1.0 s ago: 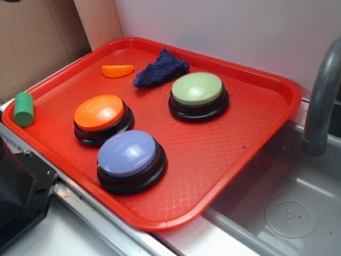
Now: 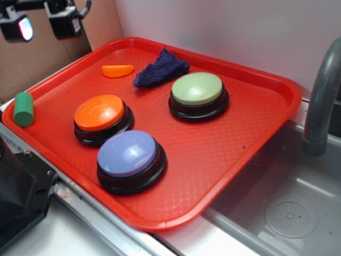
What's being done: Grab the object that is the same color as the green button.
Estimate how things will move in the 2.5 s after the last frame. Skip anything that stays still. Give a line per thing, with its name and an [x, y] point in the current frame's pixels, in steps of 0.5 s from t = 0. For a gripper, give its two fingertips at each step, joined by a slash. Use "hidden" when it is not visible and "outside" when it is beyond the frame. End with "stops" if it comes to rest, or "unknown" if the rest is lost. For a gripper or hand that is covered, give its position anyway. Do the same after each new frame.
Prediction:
green cylinder block: [24, 109] [24, 109] [24, 109] [28, 109] [40, 108] [49, 113]
robot's right gripper: [30, 43]/[70, 40] [29, 98]/[70, 88] [12, 98]/[52, 93] [14, 108]/[53, 107] [34, 117]/[70, 111] [57, 120]/[85, 115]

